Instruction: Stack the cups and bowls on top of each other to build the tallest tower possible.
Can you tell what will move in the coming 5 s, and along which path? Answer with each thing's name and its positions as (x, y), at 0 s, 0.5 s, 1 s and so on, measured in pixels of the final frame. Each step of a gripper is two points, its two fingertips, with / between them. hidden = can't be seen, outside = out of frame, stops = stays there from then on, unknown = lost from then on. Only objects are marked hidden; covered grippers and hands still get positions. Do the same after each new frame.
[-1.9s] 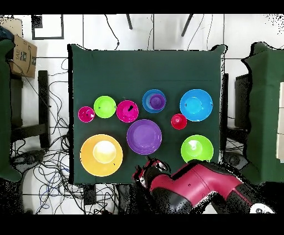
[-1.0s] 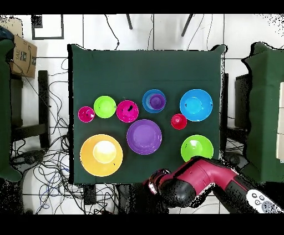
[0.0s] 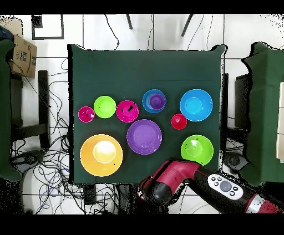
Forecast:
large orange bowl: (102, 155) (102, 155) (102, 155) (102, 155) (102, 155) (102, 155) (102, 155) (102, 155) (101, 155) (99, 164) (100, 167)
gripper: (139, 188)/(145, 182) (146, 187)/(153, 182) (153, 182)/(161, 179) (146, 180)/(154, 178) (137, 179)/(145, 178) (130, 178)/(138, 178) (122, 173)/(130, 173) (115, 166)/(123, 166) (110, 163)/(118, 163) (112, 167)/(120, 167) (113, 167)/(121, 166)

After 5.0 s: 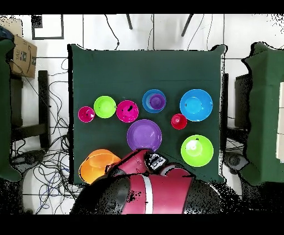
gripper: (113, 167)/(121, 166) (114, 166)/(122, 165) (114, 161)/(122, 162) (110, 160)/(118, 160) (107, 159)/(115, 160) (106, 159)/(114, 159) (105, 158)/(113, 158) (103, 156)/(111, 157) (105, 158)/(113, 158) (106, 160)/(114, 160) (104, 161)/(112, 161)

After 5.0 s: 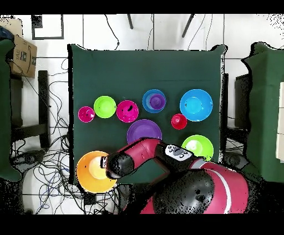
gripper: (104, 161)/(112, 161) (105, 161)/(113, 161) (108, 162)/(116, 161) (109, 164)/(117, 162) (110, 169)/(117, 167) (110, 171)/(118, 169) (111, 171)/(119, 169) (111, 172)/(118, 169) (110, 172)/(118, 169) (109, 172)/(117, 169) (110, 170)/(118, 167)

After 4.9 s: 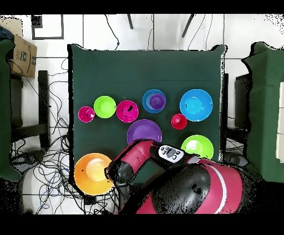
large orange bowl: (95, 174) (95, 174) (97, 174) (97, 174) (96, 174) (96, 173) (100, 168) (106, 169) (108, 163) (112, 156) (118, 152)
gripper: (110, 170)/(117, 167) (110, 168)/(118, 165) (110, 167)/(117, 164) (112, 167)/(112, 167) (112, 167)/(112, 167) (110, 165)/(110, 165) (117, 167)/(117, 167) (124, 168)/(124, 168) (126, 163)/(126, 163) (129, 154)/(129, 154) (134, 146)/(134, 146)

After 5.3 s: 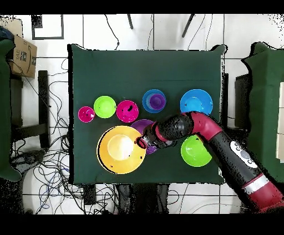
large orange bowl: (121, 150) (133, 147) (148, 139) (160, 136) (166, 132) (168, 129) (161, 129) (156, 129) (154, 128) (156, 126) (160, 125)
gripper: (135, 142)/(135, 142) (142, 133)/(142, 133) (158, 125)/(158, 125) (171, 123)/(171, 123) (179, 122)/(179, 122) (181, 116)/(181, 116) (173, 117)/(173, 117) (166, 119)/(166, 119) (163, 116)/(163, 116) (165, 112)/(165, 112) (167, 111)/(167, 111)

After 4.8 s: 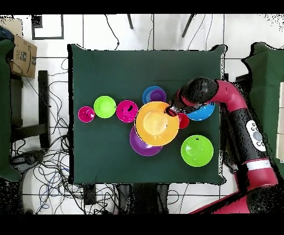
large orange bowl: (157, 124) (164, 127) (165, 126) (163, 119) (159, 116) (158, 115) (157, 109) (153, 103) (152, 99) (155, 98) (158, 97)
gripper: (165, 111)/(165, 111) (171, 112)/(171, 112) (175, 112)/(175, 112) (174, 105)/(174, 105) (168, 102)/(168, 102) (165, 101)/(165, 101) (164, 96)/(164, 96) (161, 89)/(161, 89) (161, 85)/(161, 85) (164, 85)/(164, 85) (171, 89)/(171, 89)

